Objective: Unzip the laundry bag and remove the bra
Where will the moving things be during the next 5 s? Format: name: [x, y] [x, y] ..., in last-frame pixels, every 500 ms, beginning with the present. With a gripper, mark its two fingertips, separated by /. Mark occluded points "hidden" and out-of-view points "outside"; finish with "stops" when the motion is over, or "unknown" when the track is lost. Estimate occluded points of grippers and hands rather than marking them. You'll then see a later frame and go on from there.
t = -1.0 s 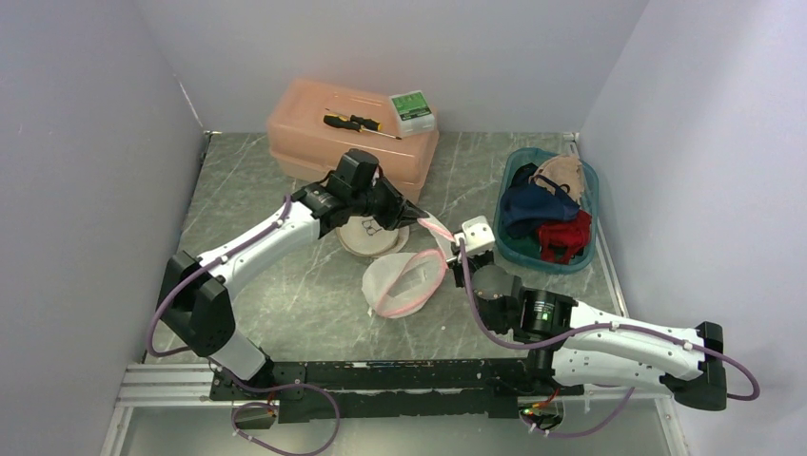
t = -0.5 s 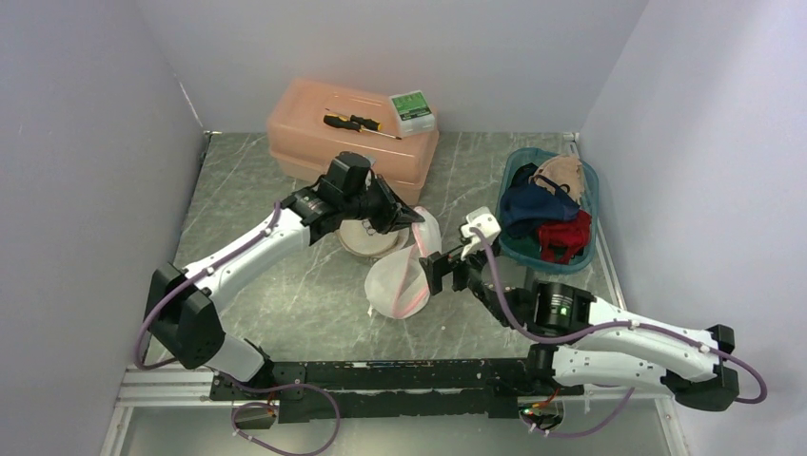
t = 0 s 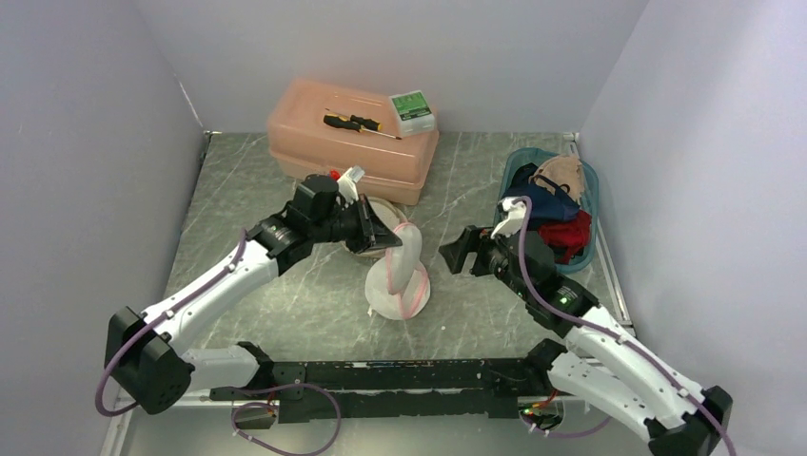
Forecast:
white mesh laundry bag with pink trim: [398, 276] [398, 277] [404, 276] [409, 275] [417, 278] [423, 280] [426, 286] [430, 292] [417, 290] [397, 285] [390, 279]
robot's left gripper: [401, 242]/[401, 242] [401, 243]/[401, 243] [405, 239]/[405, 239] [401, 249]/[401, 249] [411, 253]/[411, 253] [417, 255]/[417, 255] [439, 265]/[439, 265] [436, 277]/[436, 277] [418, 276]/[418, 276] [408, 270]/[408, 270] [384, 262]/[384, 262]
robot's right gripper: [440, 248]/[470, 244] [430, 275]/[448, 269] [420, 272]/[440, 264] [427, 267]/[430, 266] [442, 282]/[450, 281] [448, 274]/[472, 273] [454, 266]/[477, 265] [454, 272]/[477, 271] [451, 280]/[474, 279] [441, 286]/[463, 285] [433, 285]/[454, 284]

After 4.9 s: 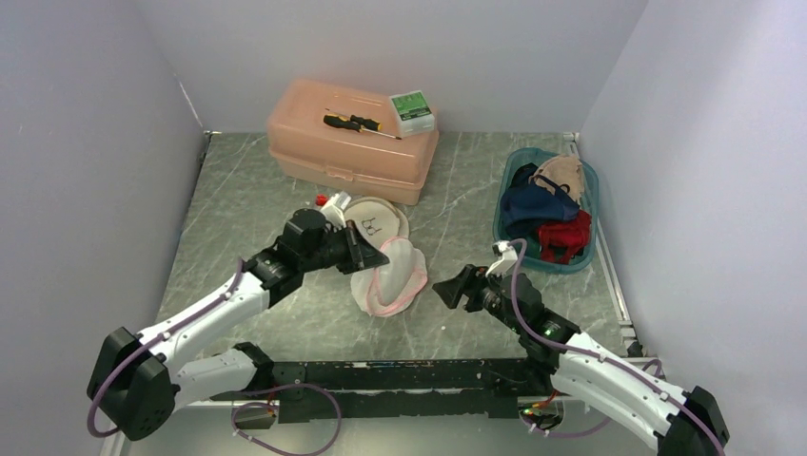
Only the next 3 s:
robot's left gripper: [388, 260]/[388, 260] [381, 274]/[381, 274] [351, 280]/[369, 275] [362, 266]/[369, 265] [371, 286]/[376, 285] [360, 289]/[370, 287] [326, 273]/[347, 269]
robot's right gripper: [434, 285]/[455, 284] [431, 287]/[452, 285] [428, 288]/[450, 286] [419, 282]/[431, 280] [397, 284]/[408, 281] [383, 279]/[394, 274] [395, 273]/[420, 264]

